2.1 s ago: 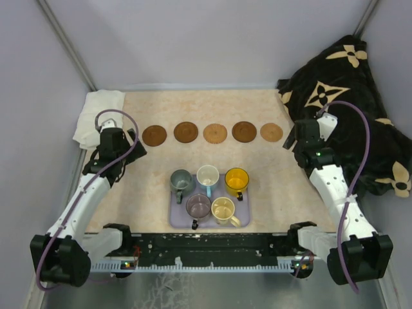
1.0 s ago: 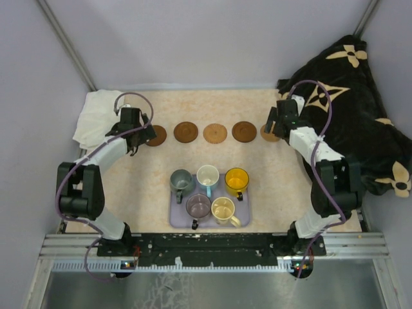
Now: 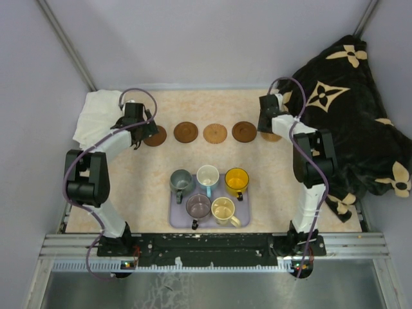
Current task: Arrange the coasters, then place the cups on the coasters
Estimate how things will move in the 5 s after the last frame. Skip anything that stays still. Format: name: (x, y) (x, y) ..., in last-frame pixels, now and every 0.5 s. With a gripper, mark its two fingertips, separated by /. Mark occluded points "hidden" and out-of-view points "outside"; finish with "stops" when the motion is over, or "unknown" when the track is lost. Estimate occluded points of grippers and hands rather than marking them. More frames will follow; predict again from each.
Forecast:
robot's left gripper: (136, 138)/(153, 130) (136, 139)/(154, 131) (135, 138)/(153, 130) (144, 131)/(160, 126) (170, 122)/(170, 122) (179, 123)/(179, 123) (183, 126)/(183, 126) (187, 130)/(187, 130) (186, 134)/(186, 134) stops
robot's right gripper: (263, 130)/(270, 131) (265, 133)/(271, 134) (261, 127)/(268, 128) (244, 123)/(252, 123) (243, 126)/(249, 126) (241, 130)/(248, 130) (242, 133)/(245, 133) stops

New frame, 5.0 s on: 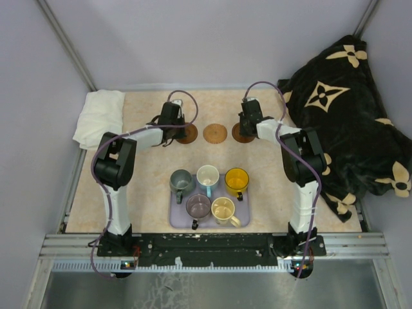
robot's left gripper: (185, 134)/(185, 134) (184, 125)/(186, 125) (177, 115)/(185, 115) (158, 117)/(171, 116) (141, 127)/(157, 125) (137, 145)/(153, 142) (138, 150)/(153, 146) (137, 152)/(152, 148) (138, 154)/(154, 150) (141, 156)/(156, 151) (141, 157)/(156, 153)
robot's right gripper: (241, 133)/(244, 134) (241, 130)/(244, 130) (243, 124)/(247, 124) (244, 103)/(267, 104) (257, 122)/(277, 127) (263, 150)/(281, 153) (252, 183)/(268, 183) (241, 187)/(257, 186) (233, 192)/(246, 191) (234, 194)/(245, 193) (239, 193)/(240, 193)

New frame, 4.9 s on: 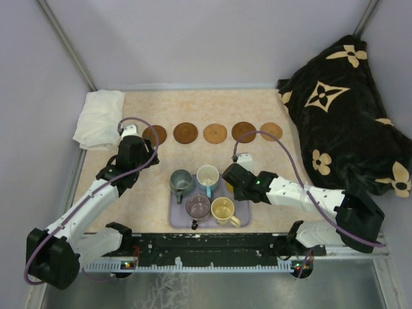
yellow glass mug with black handle: (237, 182) (237, 181) (238, 178) hidden hidden (271, 122) stops
robot's right gripper: (238, 193)/(240, 193) (239, 190)/(242, 190) (241, 168)/(244, 167) (264, 137)/(267, 137) (269, 129)/(272, 130) (272, 128)/(274, 129) (271, 130)/(274, 130) (271, 132)/(273, 132) (271, 133)/(274, 133) (272, 133)/(274, 133) (270, 136)/(277, 137)

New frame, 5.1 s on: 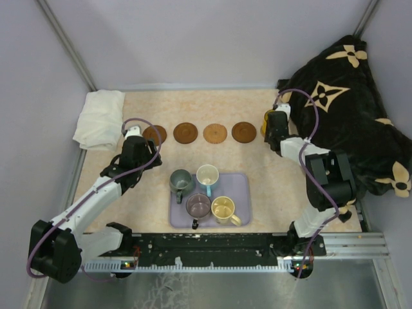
cream mug: (224, 211) (224, 211) (224, 211) (224, 211) (224, 211) (224, 210) (223, 209) (229, 199) (236, 187) (241, 173) (243, 148)
robot's right gripper: (271, 136)/(278, 137) (268, 133)/(283, 136) (248, 161)/(260, 160) (240, 196)/(251, 191) (233, 216)/(244, 208) (231, 221)/(243, 213) (231, 222)/(241, 215) (231, 217)/(233, 216) (244, 209)/(247, 208) (242, 187)/(245, 186) (250, 154)/(253, 154)

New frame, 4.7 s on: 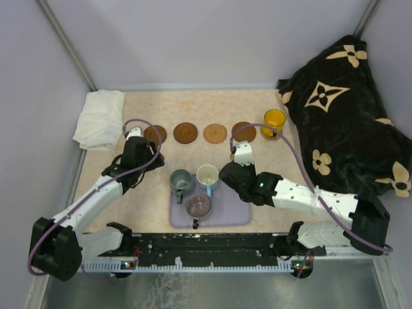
cream mug: (241, 164) (244, 136) (246, 122) stops
robot's right gripper: (242, 173)/(245, 172) (247, 145)/(250, 144) (246, 127)/(249, 126) (246, 127)/(248, 127) (245, 128)/(247, 128) (245, 130)/(248, 129) (246, 131)/(248, 131) (246, 134)/(249, 133) (242, 133)/(253, 133) (241, 131)/(256, 130) (246, 114)/(264, 116)

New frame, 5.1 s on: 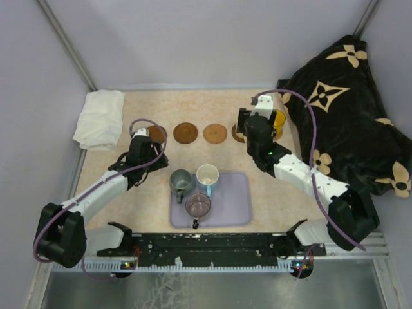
light blue mug with white interior: (208, 178) (208, 178) (208, 178) hidden hidden hidden (207, 177) (210, 168) hidden hidden hidden
robot's left gripper: (153, 163)/(167, 159) (156, 164)/(170, 161) (156, 165)/(170, 161) (154, 167)/(169, 164) (154, 169)/(169, 165) (155, 169)/(169, 165) (155, 169)/(169, 166) stops
robot's right gripper: (244, 118)/(262, 119) (226, 159)/(241, 156) (216, 177)/(228, 175) (206, 186)/(217, 183) (204, 189)/(214, 187) (203, 190)/(212, 187) (208, 189)/(210, 188) (214, 181)/(217, 180) (217, 135)/(219, 135) (218, 130)/(220, 130) (215, 131)/(218, 130)

